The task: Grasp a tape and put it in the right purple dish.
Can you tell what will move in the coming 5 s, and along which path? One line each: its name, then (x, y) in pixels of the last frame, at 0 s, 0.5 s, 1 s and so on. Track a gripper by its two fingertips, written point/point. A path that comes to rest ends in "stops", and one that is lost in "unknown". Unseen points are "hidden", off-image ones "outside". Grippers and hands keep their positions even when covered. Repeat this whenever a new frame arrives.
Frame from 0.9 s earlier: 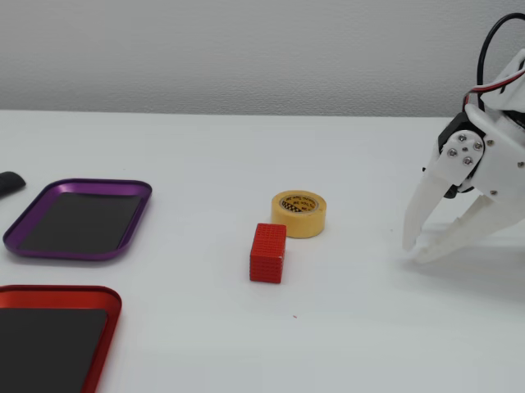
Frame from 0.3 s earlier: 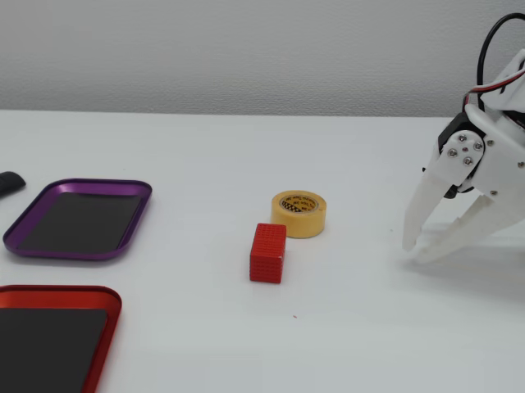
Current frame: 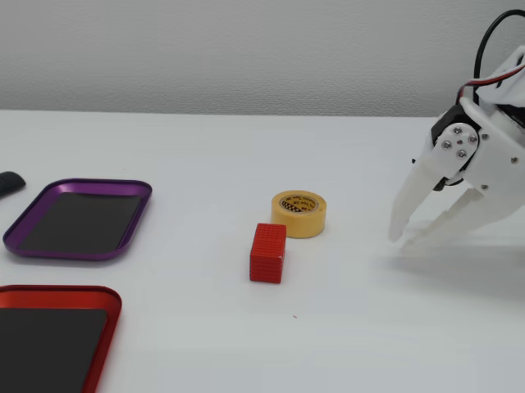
yellow tape roll: (299, 214) (299, 214) (299, 214) (299, 214) (299, 214) (289, 172) (244, 148) (179, 155) (115, 162) (92, 182) (80, 206)
white robot gripper: (393, 240)/(402, 251) (354, 167)/(376, 190) (334, 180)/(367, 198) (315, 194)/(359, 207) (301, 211)/(348, 221) (296, 177)/(323, 188) (257, 153)/(271, 166) (193, 160)/(207, 175) (129, 168)/(143, 183) outside outside

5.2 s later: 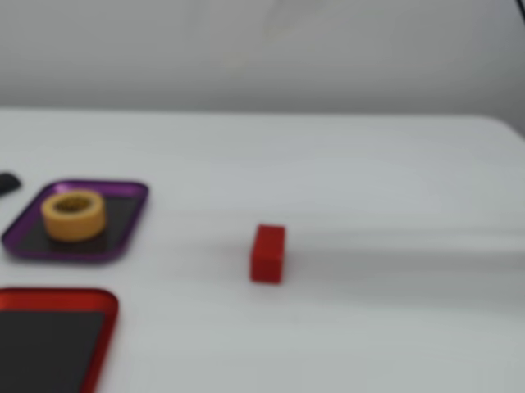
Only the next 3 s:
white robot gripper: outside (321, 41)/(361, 90) (345, 196)/(379, 233) (343, 209)/(395, 257) (406, 258)/(415, 269) stops

